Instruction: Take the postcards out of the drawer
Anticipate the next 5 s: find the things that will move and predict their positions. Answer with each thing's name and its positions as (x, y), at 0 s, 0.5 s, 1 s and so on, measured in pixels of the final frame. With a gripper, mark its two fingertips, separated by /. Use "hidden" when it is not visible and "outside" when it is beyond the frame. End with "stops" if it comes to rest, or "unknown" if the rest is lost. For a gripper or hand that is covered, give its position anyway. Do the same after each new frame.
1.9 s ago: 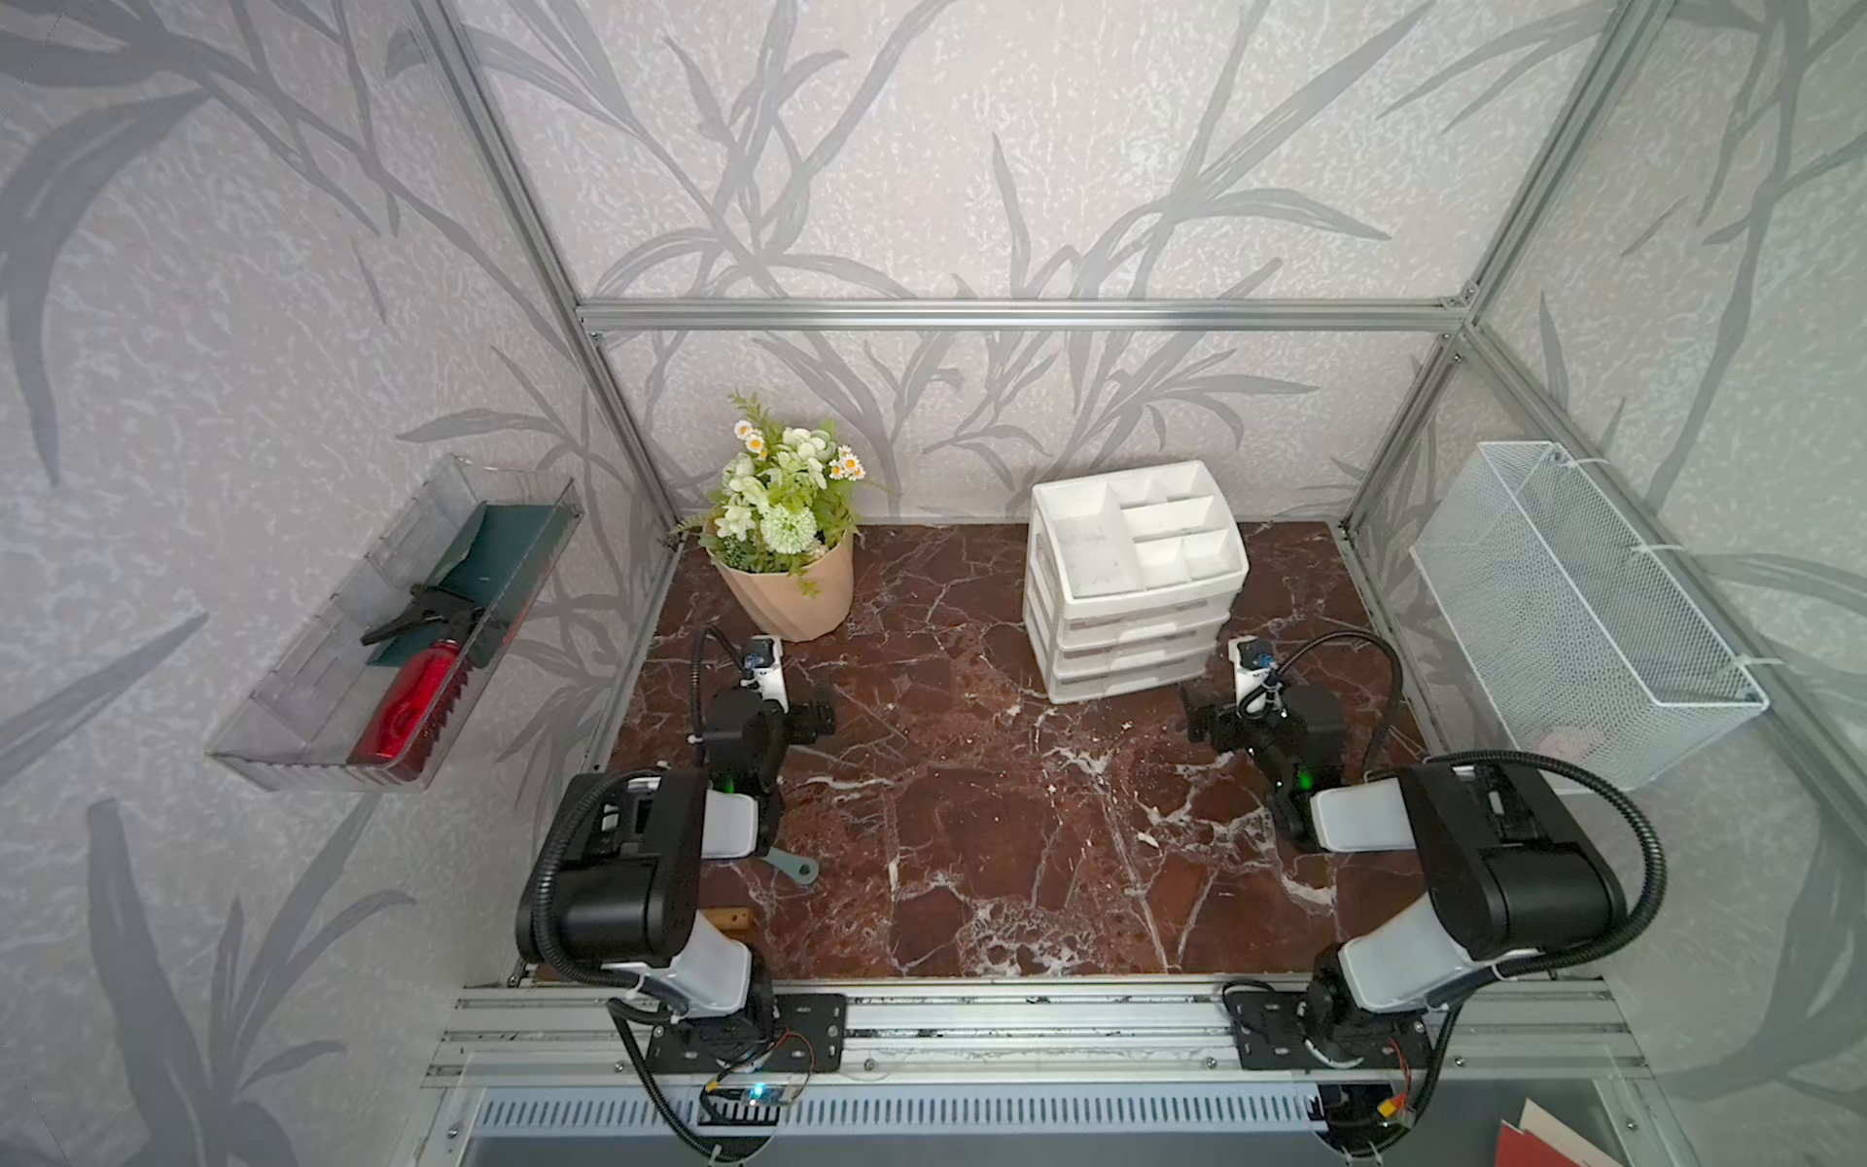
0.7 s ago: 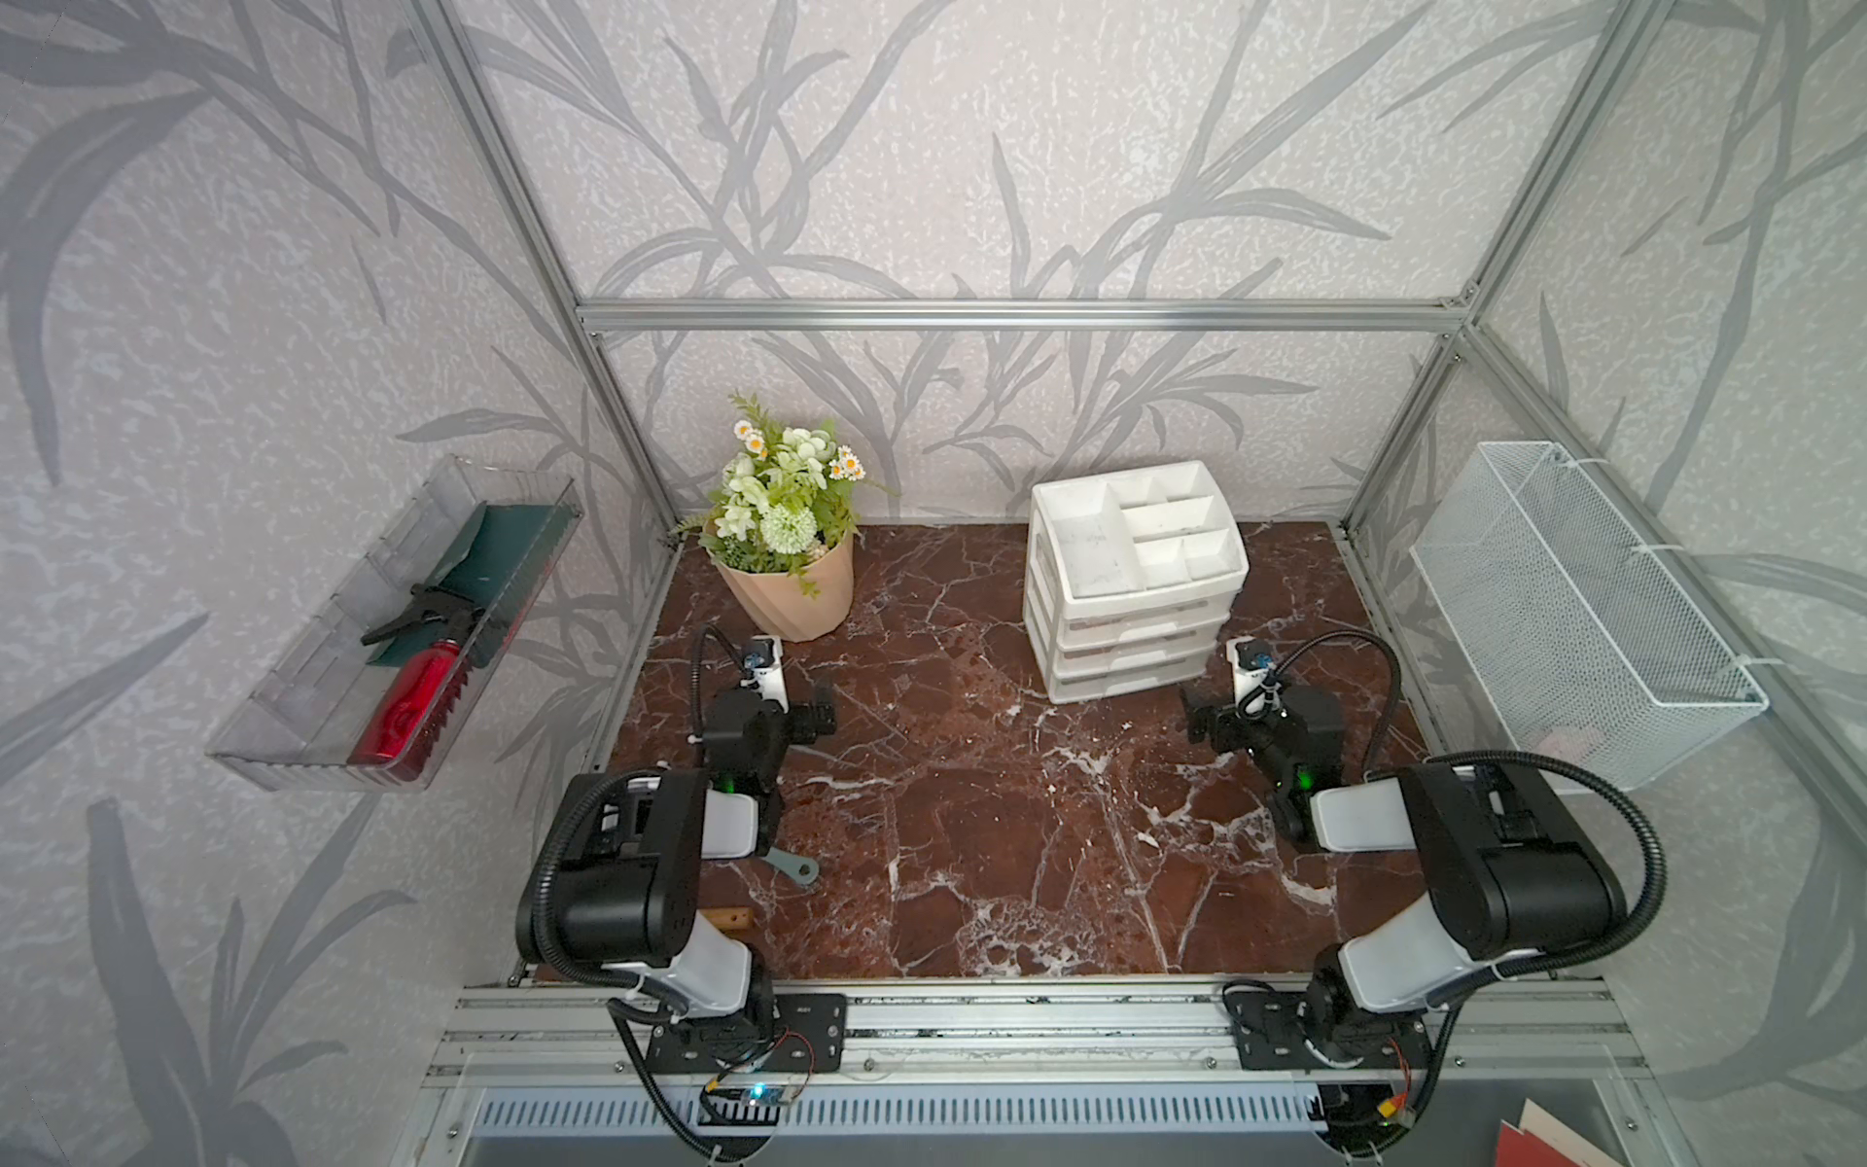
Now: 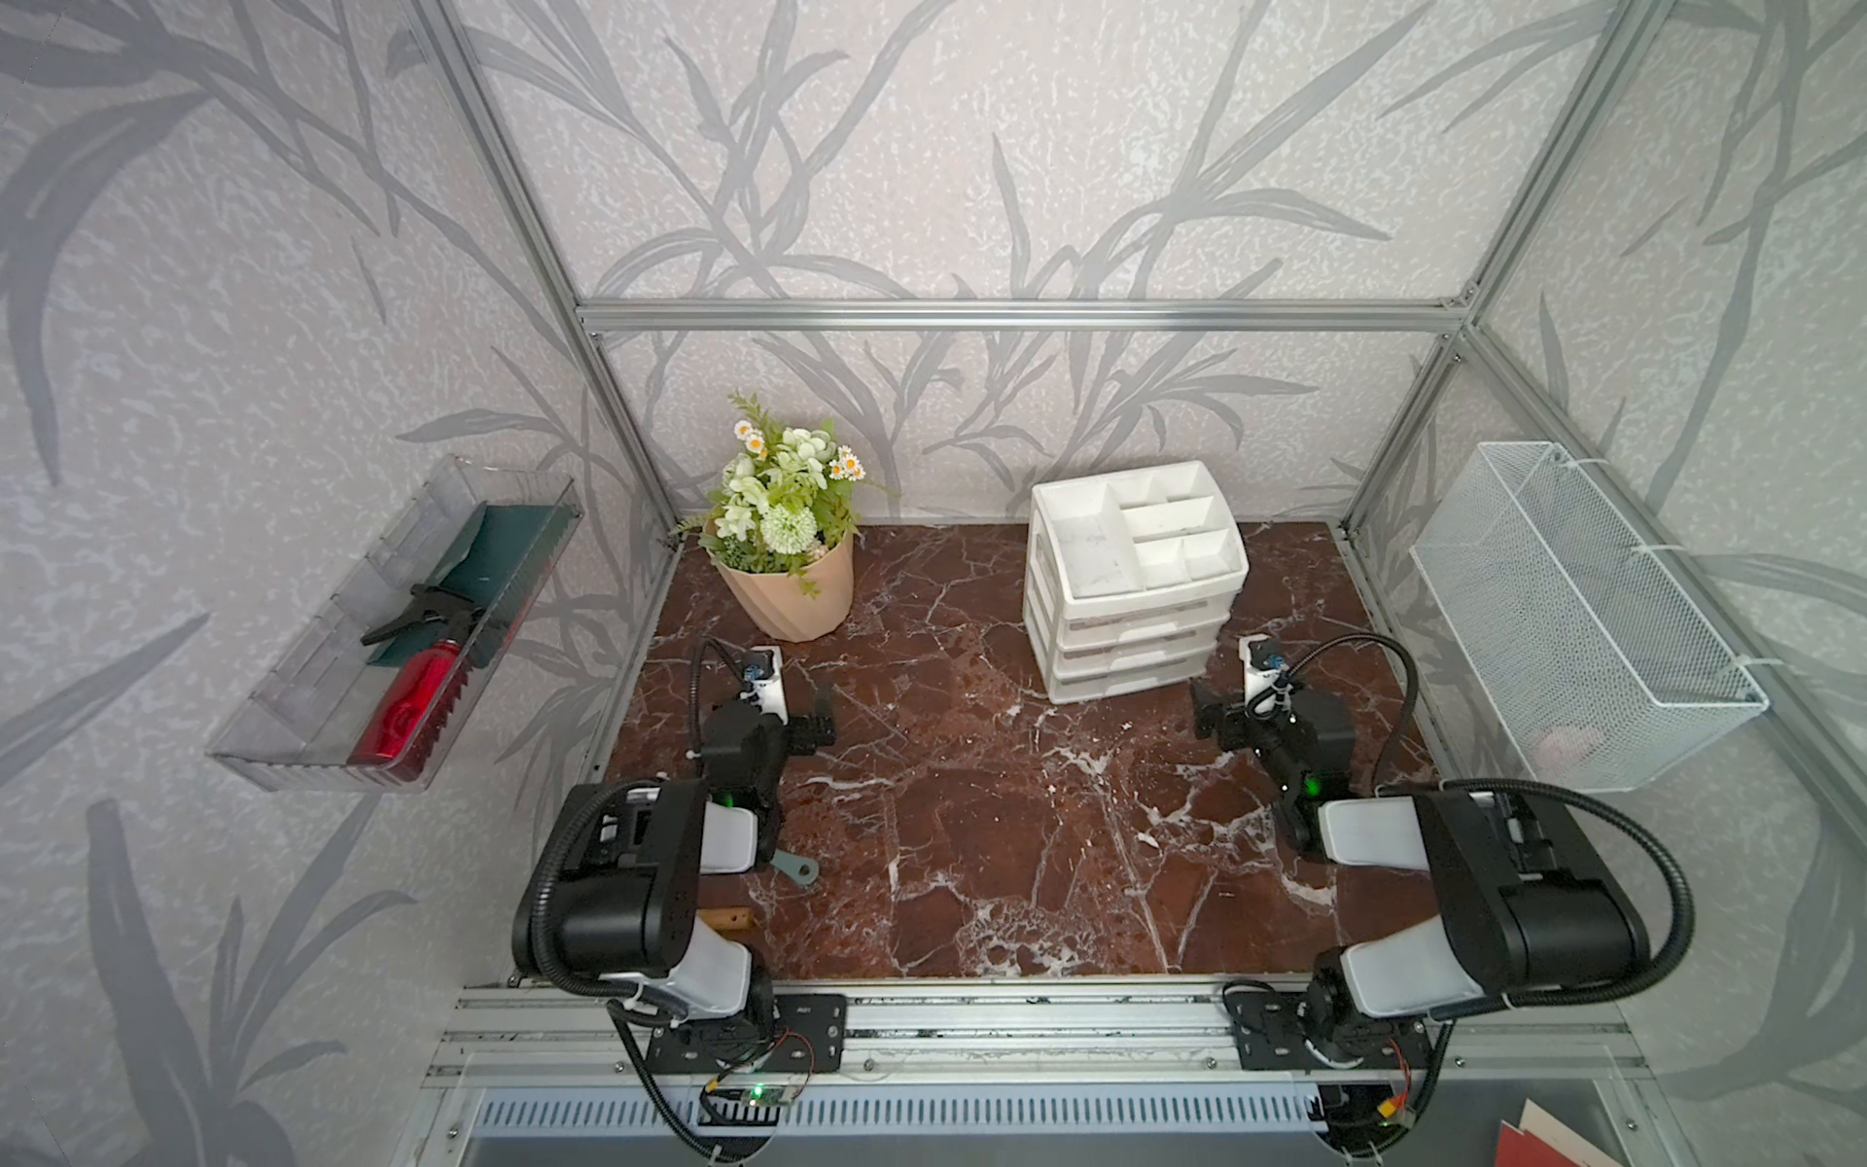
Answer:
white plastic drawer organizer: (1132, 581) (1132, 581) (1132, 581) (1132, 581) (1132, 581) (1132, 581) (1127, 585) (1086, 615) (1035, 651) (1015, 665) (1015, 665)
clear plastic drawer: (1138, 575) (1138, 575) (1138, 575) (1138, 575) (1138, 575) (1138, 575) (1133, 579) (1090, 604) (1039, 633) (1018, 645) (1018, 645)
robot's left gripper: (756, 682)/(826, 684) (786, 594)/(867, 605) (868, 526)/(947, 535) (907, 563)/(983, 571) (890, 557)/(969, 564) (893, 570)/(972, 576) (892, 573)/(970, 581) (904, 565)/(977, 575) (933, 559)/(976, 568) (939, 572)/(976, 578) (965, 579)/(976, 581)
robot's right gripper: (1194, 681)/(1260, 668) (1243, 616)/(1323, 608) (1192, 549)/(1238, 543) (1105, 536)/(1127, 531) (1103, 536)/(1121, 532) (1108, 527)/(1129, 521) (1113, 532)/(1119, 530) (1079, 558)/(1080, 557) (1017, 628)/(1017, 627) (1009, 617)/(1016, 606) (1094, 617)/(1109, 610)

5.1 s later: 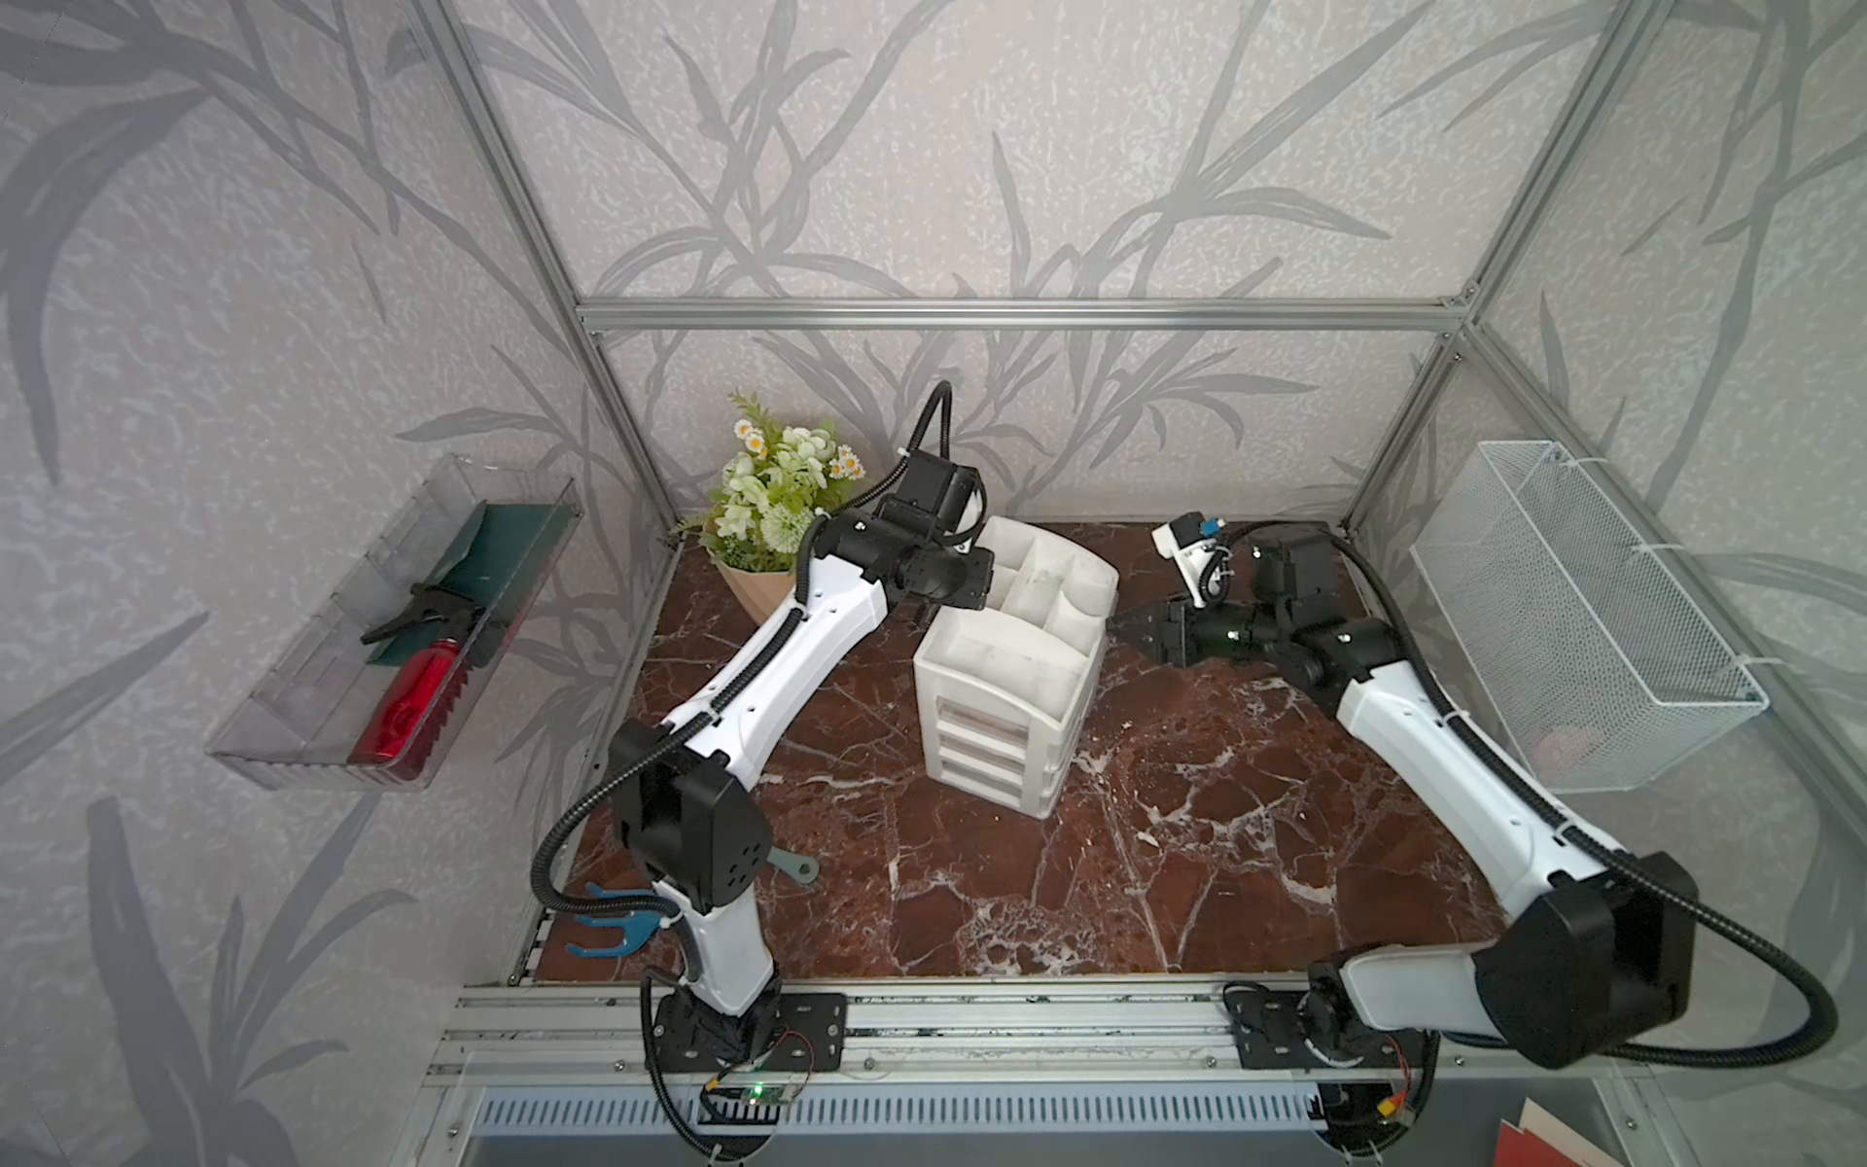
white plastic drawer organizer: (1015, 665) (989, 651) (974, 645) (966, 645) (966, 645) (966, 645) (966, 645) (966, 645) (973, 645) stops
clear plastic drawer: (1018, 645) (995, 636) (977, 633) (972, 633) (971, 633) (971, 633) (971, 633) (971, 633) (981, 633) (1002, 631) (1026, 630)
robot's left gripper: (966, 579)/(974, 581) (934, 570)/(941, 571) (916, 569)/(923, 570) stops
robot's right gripper: (1105, 626)/(1122, 621) (1089, 646)/(1107, 659) (1057, 625)/(1064, 644) (1050, 620)/(1048, 642) (1049, 620)/(1048, 640) (1034, 622)/(1031, 643) (1036, 616)/(1032, 639) (1042, 612)/(1037, 639) (1052, 608)/(1046, 637) (1081, 598)/(1072, 627) (1109, 594)/(1099, 623)

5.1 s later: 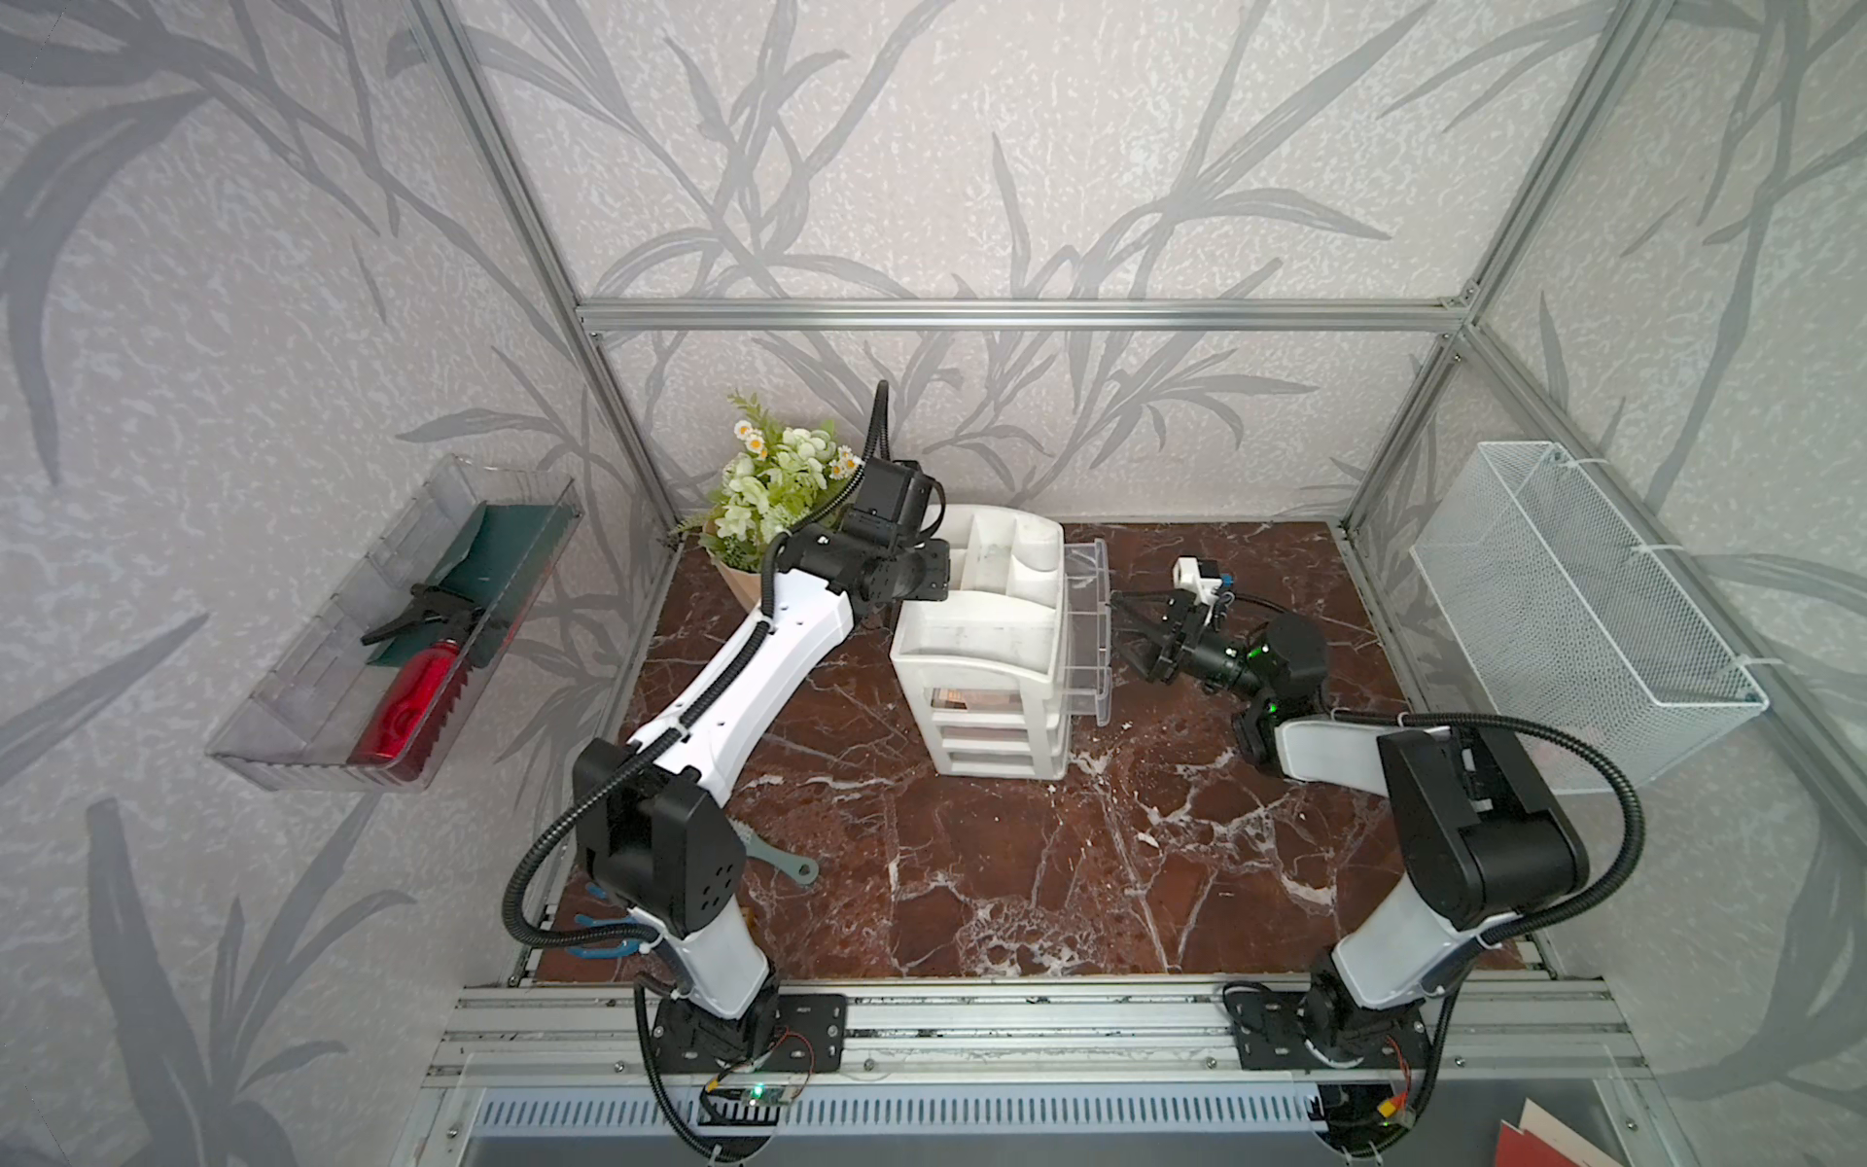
robot's right gripper: (1115, 595)/(1104, 623) (1129, 596)/(1117, 624) (1137, 599)/(1125, 627) (1132, 610)/(1120, 639) (1125, 622)/(1116, 648) (1118, 620)/(1111, 639) (1113, 626)/(1109, 639) (1118, 627)/(1113, 639) (1130, 628)/(1125, 640) (1143, 624)/(1137, 641) (1156, 607)/(1149, 625)

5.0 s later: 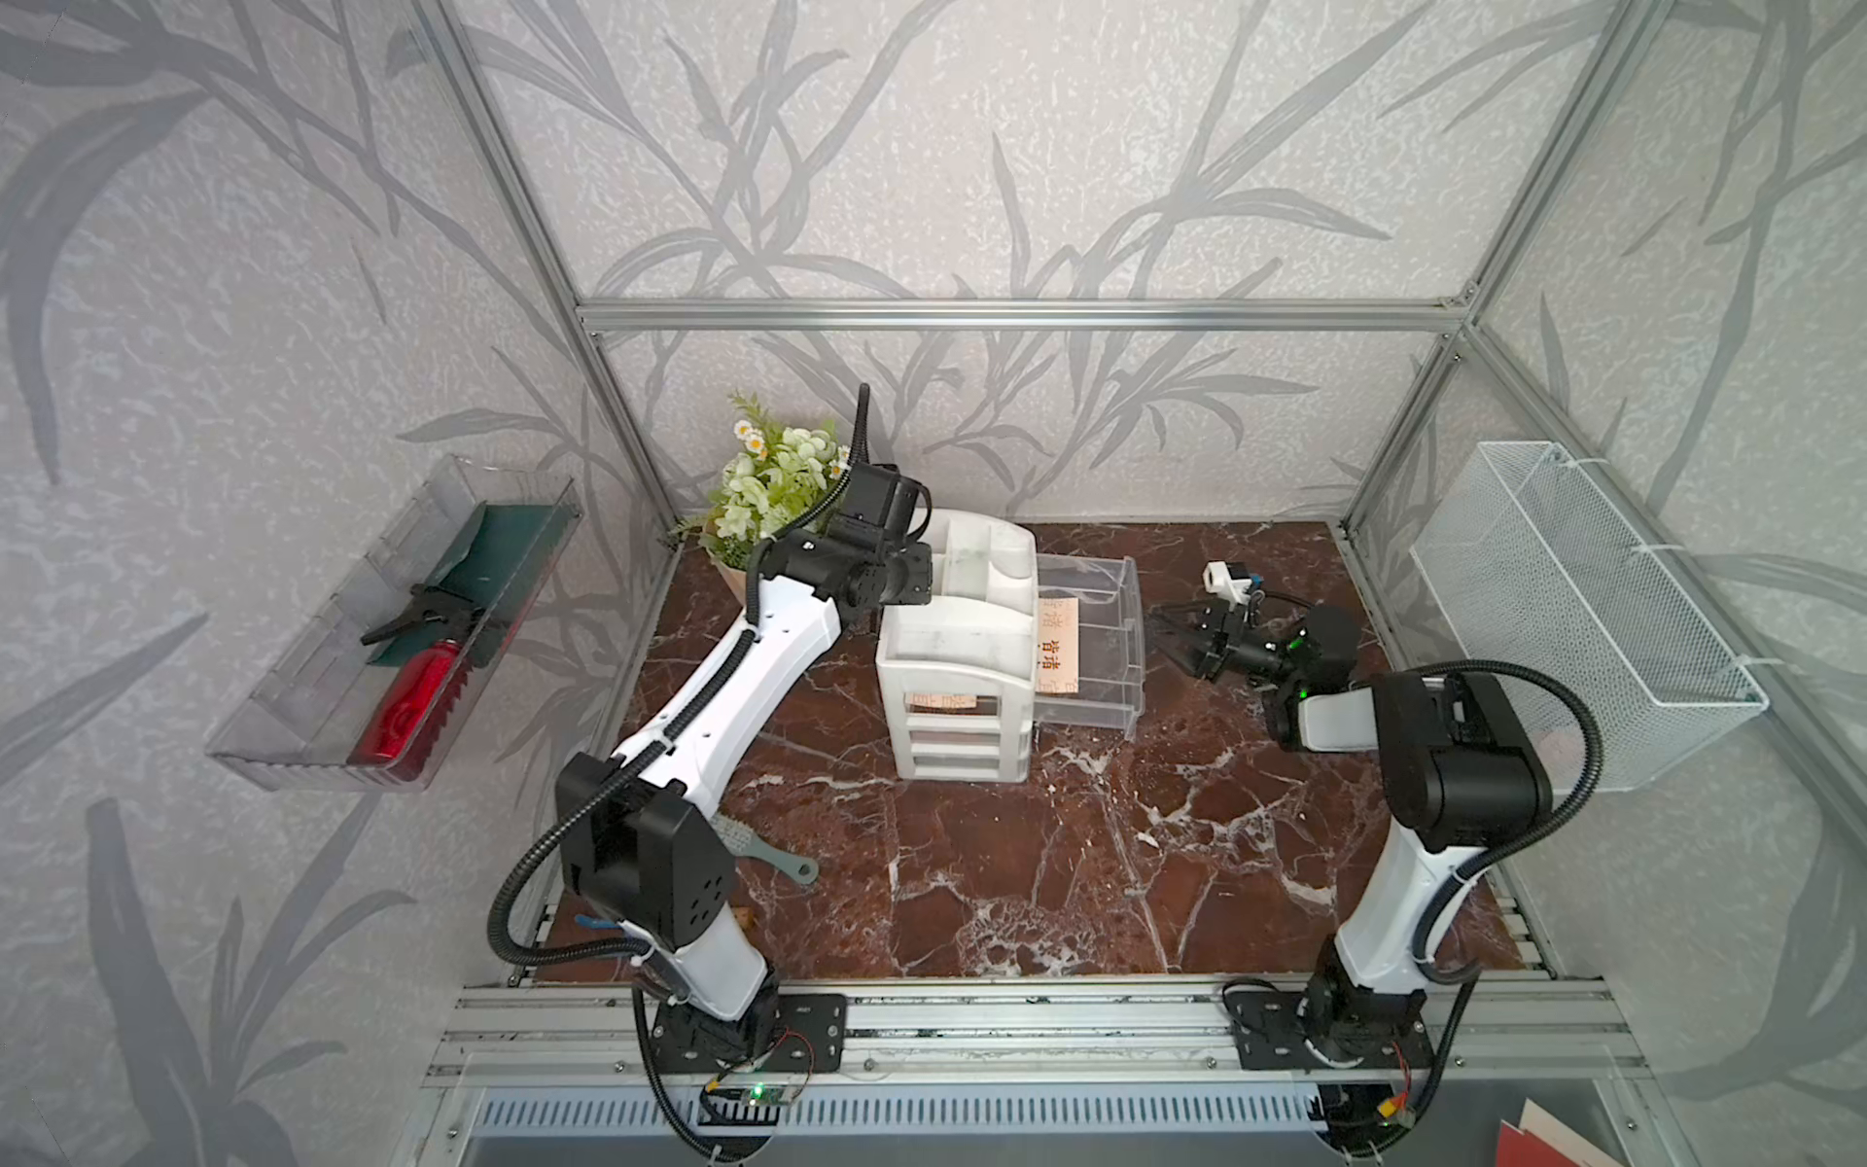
robot's right gripper: (1154, 611)/(1147, 629) (1159, 575)/(1152, 592) (1160, 530)/(1169, 548) (1106, 541)/(1138, 546) (1078, 625)/(1104, 626) (1060, 651)/(1085, 653) (1049, 652)/(1075, 654) (1049, 648)/(1069, 652) (1041, 636)/(1055, 640) (1045, 636)/(1047, 637) (1075, 611)/(1076, 611)

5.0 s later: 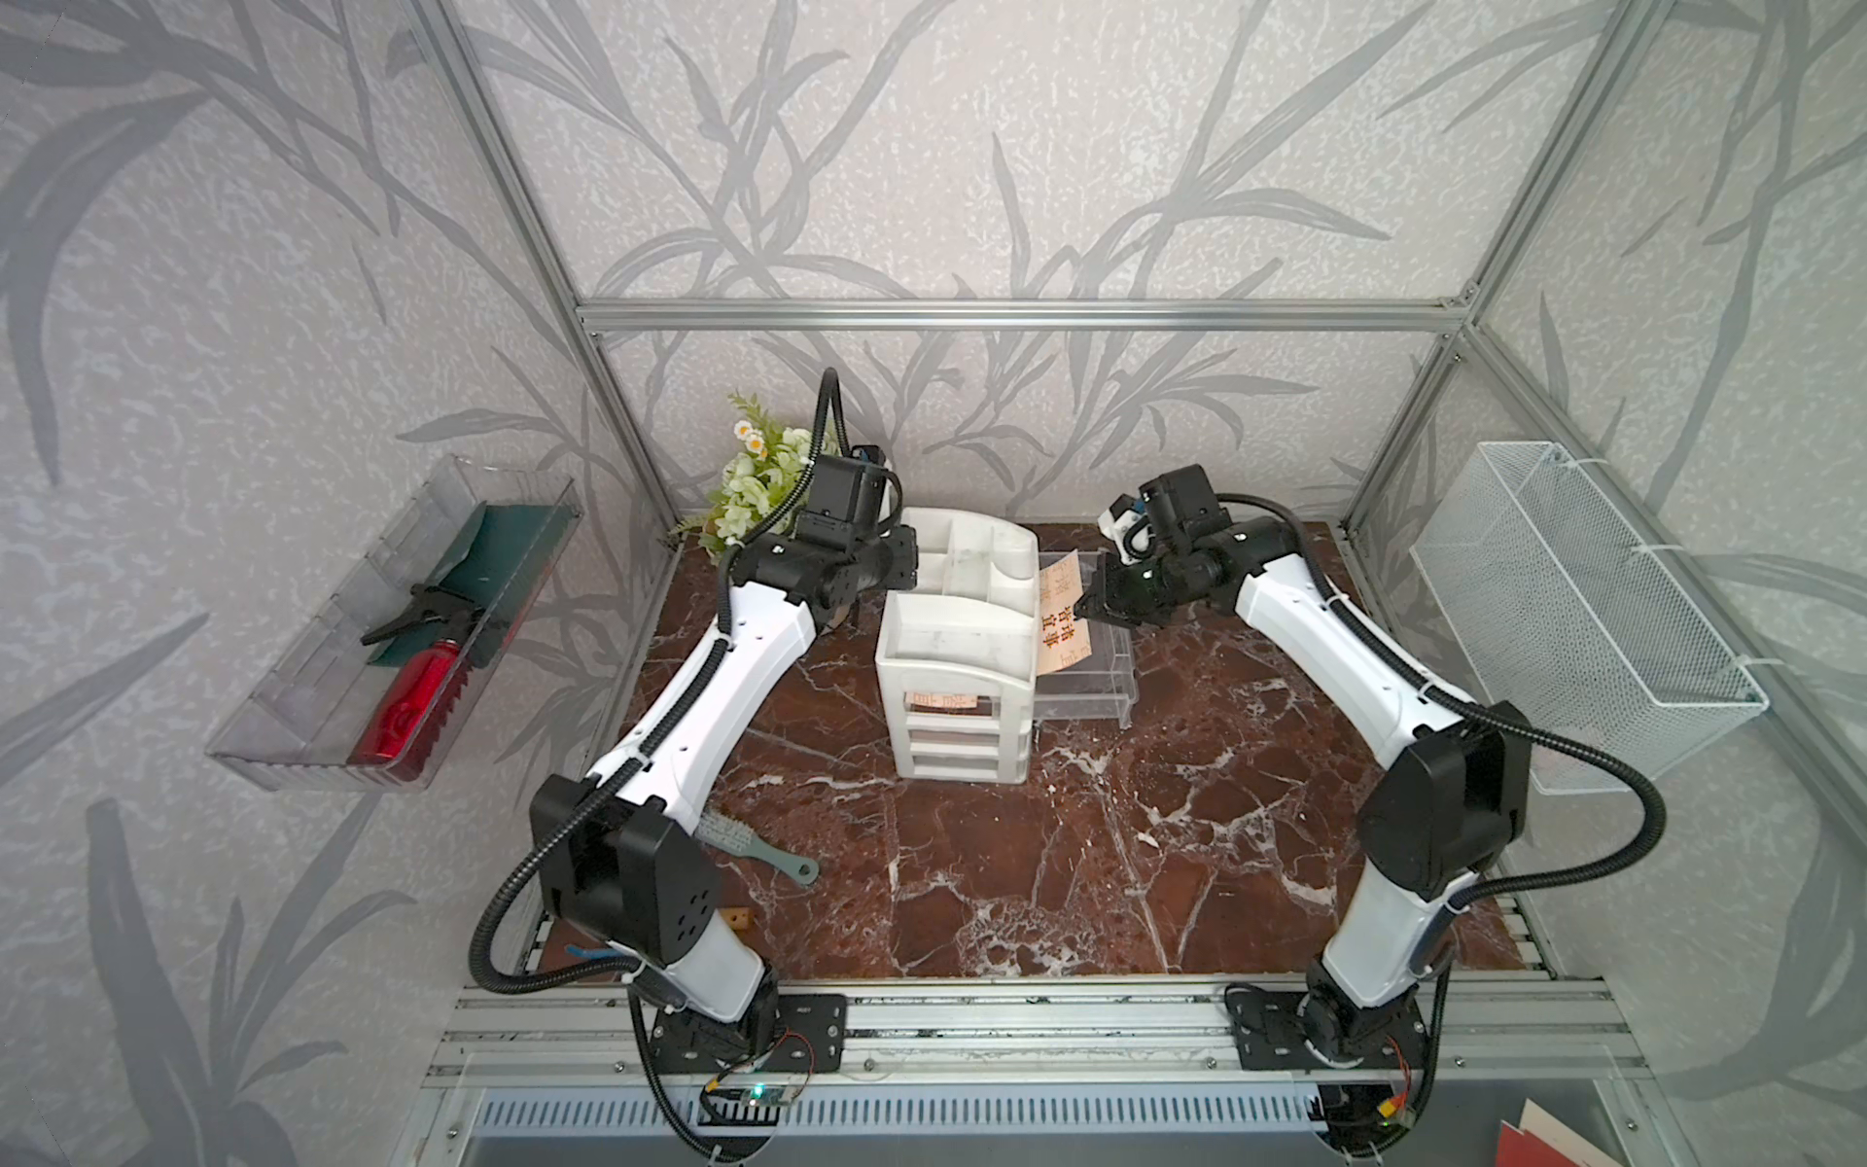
peach postcard with red characters: (1059, 613) (1092, 575) (1097, 582) (1058, 651) (1041, 665) (1039, 664) (1036, 645) (1025, 575) (1038, 539) (1054, 513) (1056, 508)
robot's left gripper: (883, 549)/(910, 550) (882, 526)/(914, 530) (926, 554)/(954, 565) (956, 595)/(977, 618) (989, 620)/(1004, 644) (1001, 644)/(1004, 650) (1003, 643)/(1004, 645) (1000, 571)/(1001, 572) (1014, 530)/(1015, 531) (1025, 516)/(1026, 517) (1022, 514)/(1024, 515)
robot's right gripper: (1075, 611)/(1076, 611) (1119, 560)/(1119, 560) (1124, 579)/(1125, 579) (1090, 646)/(1090, 645) (1060, 656)/(1061, 655) (1059, 658)/(1059, 658) (1057, 655)/(1058, 646) (1078, 574)/(1097, 560) (1104, 552)/(1125, 551) (1089, 511)/(1096, 513) (1091, 509)/(1092, 510)

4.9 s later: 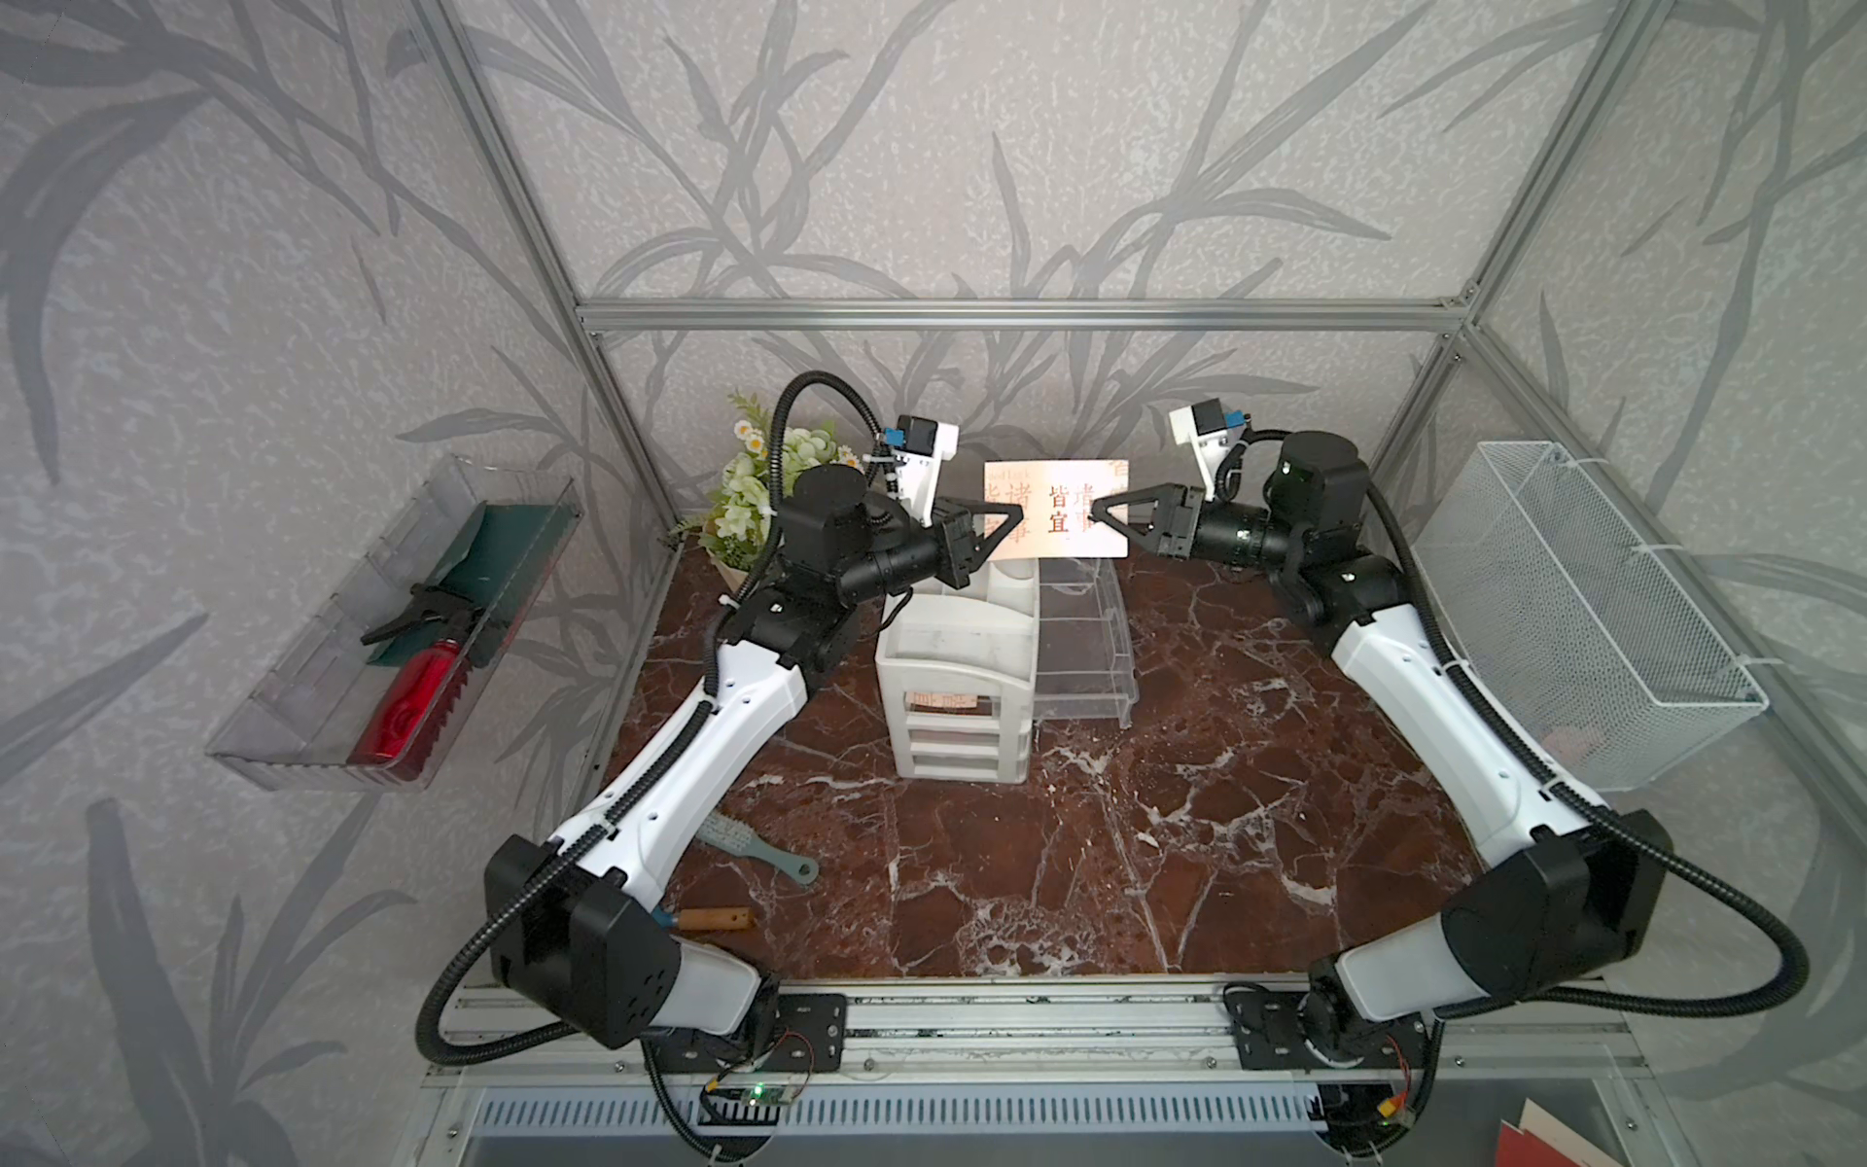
peach postcard with red characters: (1056, 508) (1059, 510) (1103, 465) (1114, 486) (1100, 520) (1075, 558) (1070, 575) stops
robot's left gripper: (1021, 513)/(1023, 513) (1010, 518)/(1024, 522) (928, 537)/(953, 541) (882, 564)/(913, 567) (867, 569)/(900, 572) (869, 577)/(902, 579) (862, 580)/(897, 582) (856, 584)/(893, 587) (853, 584)/(890, 586) (853, 566)/(887, 567) (878, 562)/(902, 563)
robot's right gripper: (1092, 508)/(1094, 509) (1093, 510)/(1093, 510) (1134, 461)/(1135, 461) (1135, 481)/(1136, 481) (1116, 517)/(1117, 517) (1089, 552)/(1089, 553) (1083, 567)/(1087, 570) (1082, 570)/(1093, 580) (1108, 571)/(1123, 582) (1139, 577)/(1154, 587) (1147, 612)/(1161, 622)

